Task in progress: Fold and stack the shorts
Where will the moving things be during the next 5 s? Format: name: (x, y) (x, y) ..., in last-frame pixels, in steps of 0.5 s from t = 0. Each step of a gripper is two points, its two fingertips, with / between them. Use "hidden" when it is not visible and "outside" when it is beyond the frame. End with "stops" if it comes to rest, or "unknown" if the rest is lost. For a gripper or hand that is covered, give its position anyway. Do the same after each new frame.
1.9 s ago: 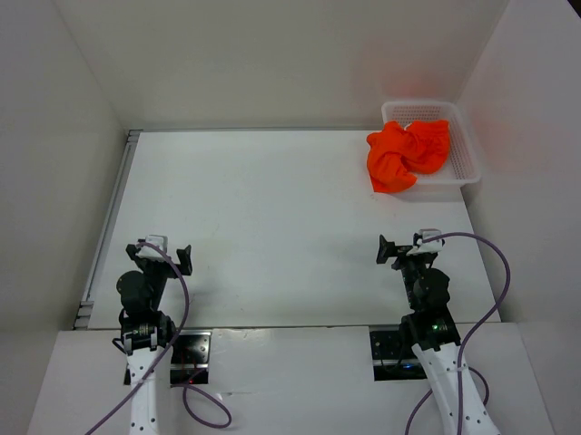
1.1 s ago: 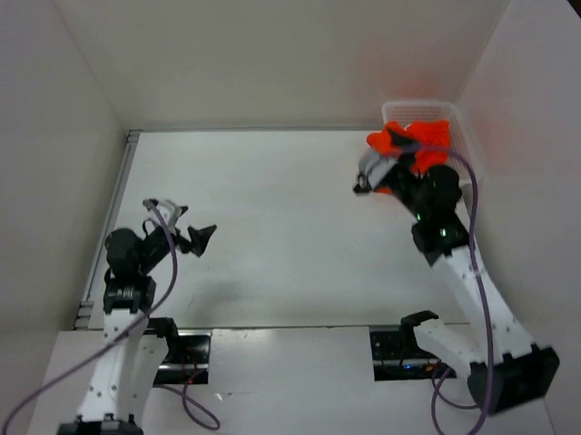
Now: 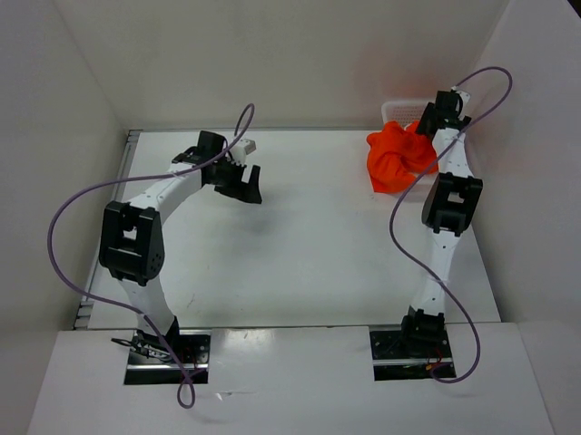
orange shorts: (406, 153) (405, 155) (397, 117) (350, 102) (278, 191) (278, 192) (278, 192) (275, 180) (281, 190) (285, 197) (281, 198)
robot's left gripper: (241, 194)/(261, 201) (244, 196)/(263, 202) (241, 188)/(261, 196) (181, 173)/(210, 183) (177, 197)/(206, 205) (250, 235)/(270, 251) (263, 235)/(263, 235) (244, 189)/(244, 189) (201, 104)/(222, 108) (222, 216)/(245, 223) (229, 226)/(251, 237)
robot's right gripper: (426, 133)/(450, 142) (433, 150)/(433, 150) (434, 87)/(435, 87) outside (313, 194)/(341, 192) (314, 176)/(331, 173) (306, 171)/(322, 171) (317, 183)/(317, 183) (332, 204)/(332, 204) (332, 205)/(332, 205) (337, 212)/(338, 211)

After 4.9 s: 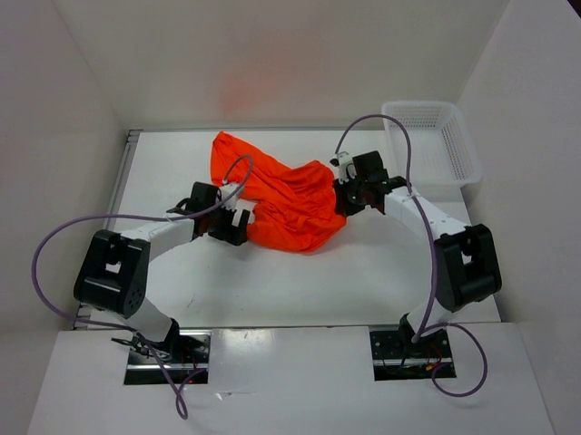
orange shorts: (281, 198) (281, 197) (272, 177) (278, 183) (292, 210) (279, 219) (295, 213) (294, 200) (294, 196) (294, 193) (292, 191)
robot's left gripper: (224, 230)/(247, 239) (249, 231)/(249, 231) (195, 122)/(195, 122) (186, 211)/(186, 211) (135, 165)/(135, 165) (173, 134)/(173, 134) (211, 170)/(211, 170) (211, 115)/(231, 119) (212, 179)/(236, 184) (220, 231)/(241, 237) (245, 245)/(245, 245)
robot's right gripper: (337, 211)/(337, 210) (338, 214)/(338, 214) (337, 111)/(337, 111) (342, 187)/(342, 187) (366, 162)/(366, 162) (353, 141)/(354, 141) (344, 175)/(344, 175) (341, 107)/(363, 118) (354, 155)/(375, 158) (356, 180)/(379, 179) (361, 194)/(363, 194)

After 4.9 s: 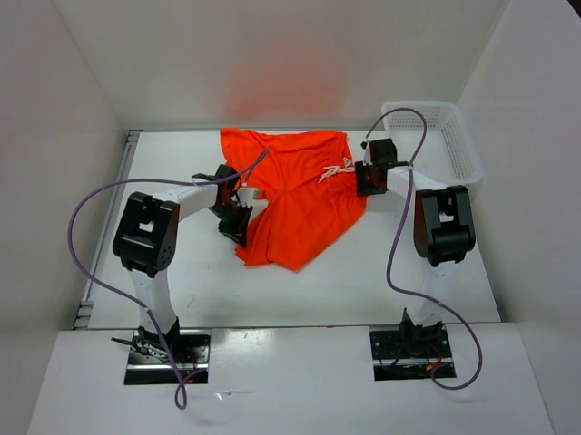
orange shorts: (294, 193) (284, 182) (283, 179) (282, 179) (282, 181) (280, 186) (279, 188) (279, 188) (279, 188) (279, 211) (281, 238)
robot's left gripper: (245, 246)/(245, 246) (215, 178)/(219, 178) (228, 220)/(244, 228) (230, 208)/(247, 217) (247, 209)/(247, 209) (241, 214)/(244, 214) (232, 193)/(248, 200) (238, 216)/(252, 224) (248, 222)/(248, 222) (229, 237)/(229, 237) (213, 289)/(214, 290)
robot's right gripper: (357, 193)/(368, 192) (356, 199)/(356, 199) (350, 202)/(350, 202) (349, 201)/(349, 201) (350, 200)/(350, 200) (347, 206)/(347, 206) (347, 208)/(347, 208) (347, 208)/(347, 208) (347, 208)/(347, 208) (354, 228)/(354, 228) (373, 258)/(373, 258)

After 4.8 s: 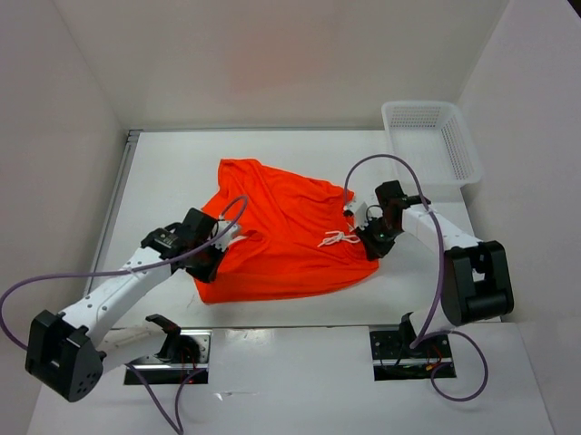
orange shorts: (280, 237) (283, 239) (286, 241) (290, 240) (289, 224) (288, 220) (287, 218) (287, 218) (283, 220) (279, 223) (278, 225)
robot's left gripper: (212, 277)/(214, 278) (215, 282)/(220, 286) (208, 265)/(222, 272) (220, 268)/(220, 268) (207, 192)/(222, 196) (206, 208)/(216, 208) (212, 220)/(222, 220) (215, 227)/(220, 227) (212, 241)/(212, 241) (202, 253)/(202, 253) (197, 254)/(197, 254)
robot's right gripper: (369, 258)/(369, 258) (380, 261)/(384, 255) (368, 220)/(385, 198) (346, 216)/(360, 202) (341, 209)/(357, 196) (344, 218)/(360, 205) (347, 224)/(363, 210) (351, 234)/(368, 219) (359, 254)/(373, 235) (351, 276)/(357, 258) (355, 275)/(355, 275)

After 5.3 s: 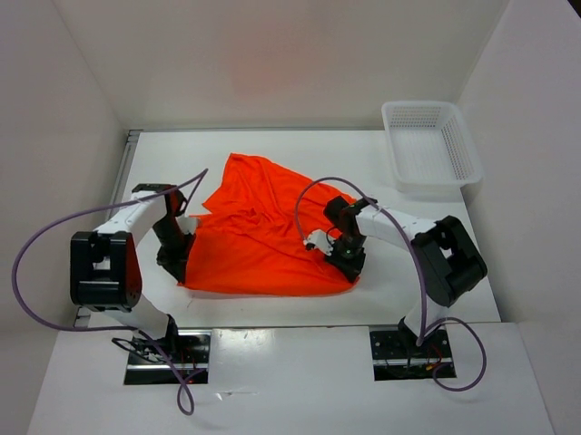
orange shorts: (269, 236) (266, 241) (266, 241) (266, 241) (264, 242) (263, 243) (263, 244) (262, 247) (261, 249) (263, 246) (264, 242)
robot's left gripper: (184, 282)/(184, 282) (169, 279)/(179, 280) (205, 191)/(219, 194) (224, 190)/(235, 192) (203, 205)/(221, 207) (219, 164)/(237, 166) (225, 173)/(232, 174) (229, 176)/(229, 176) stops
robot's right gripper: (351, 280)/(351, 280) (361, 286)/(368, 261) (335, 195)/(358, 182) (338, 196)/(361, 188) (337, 200)/(360, 192) (338, 193)/(360, 184) (339, 200)/(360, 188) (344, 210)/(350, 205) (339, 209)/(356, 195) (343, 222)/(360, 209) (351, 209)/(351, 209)

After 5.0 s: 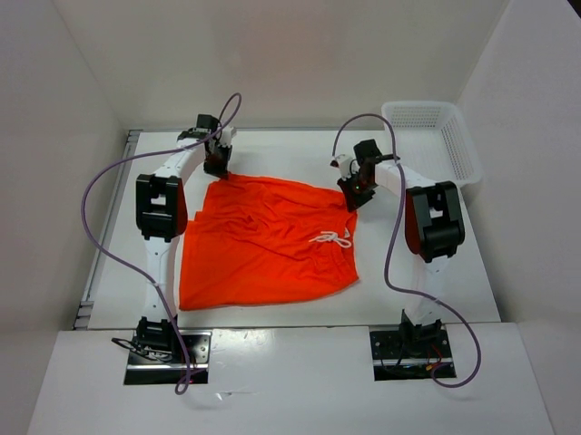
orange shorts: (264, 242) (276, 221) (273, 238) (278, 252) (279, 265) (279, 272) (278, 274) (278, 274) (277, 266) (273, 228) (273, 221)
robot's left gripper: (227, 178)/(227, 178) (216, 125)/(216, 125) (198, 185)/(198, 185) (192, 215)/(192, 215) (198, 256)/(198, 256) (198, 278)/(198, 278) (187, 263)/(208, 274) (201, 231)/(226, 235) (215, 236)/(216, 236) (208, 191)/(218, 192) (191, 218)/(213, 220)
robot's right gripper: (351, 209)/(351, 209) (352, 180)/(354, 179) (347, 188)/(348, 186) (357, 214)/(358, 211) (354, 251)/(355, 248) (362, 271)/(361, 269) (354, 272)/(347, 237) (349, 267)/(357, 245) (350, 262)/(352, 258) (331, 199)/(345, 183) (336, 191)/(349, 181)

